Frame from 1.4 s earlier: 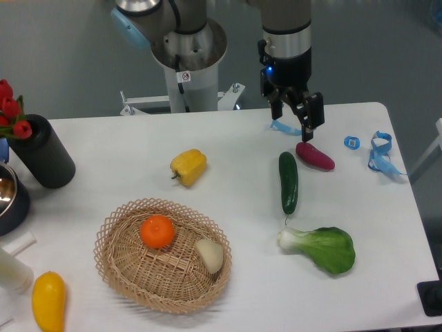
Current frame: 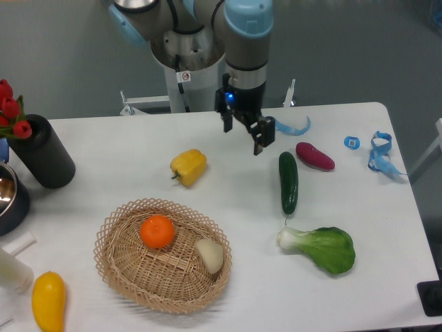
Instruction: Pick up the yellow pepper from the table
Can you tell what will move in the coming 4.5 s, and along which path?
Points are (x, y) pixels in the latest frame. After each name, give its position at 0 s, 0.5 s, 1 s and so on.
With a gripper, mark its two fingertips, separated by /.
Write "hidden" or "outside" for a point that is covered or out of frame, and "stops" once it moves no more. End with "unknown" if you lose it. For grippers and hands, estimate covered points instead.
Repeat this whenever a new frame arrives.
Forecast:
yellow bell pepper: (189, 167) (189, 167) (189, 167) (189, 167) (189, 167) (188, 168) (188, 172) (190, 181) (192, 192) (194, 202)
gripper: (257, 152)/(230, 131) (219, 165)/(192, 143) (209, 173)/(184, 151) (204, 171)/(180, 149) (197, 171)/(175, 148) (194, 174)/(175, 153) (190, 172)/(184, 167) (189, 179)/(182, 174) (193, 188)/(183, 183) (199, 198)/(188, 194)

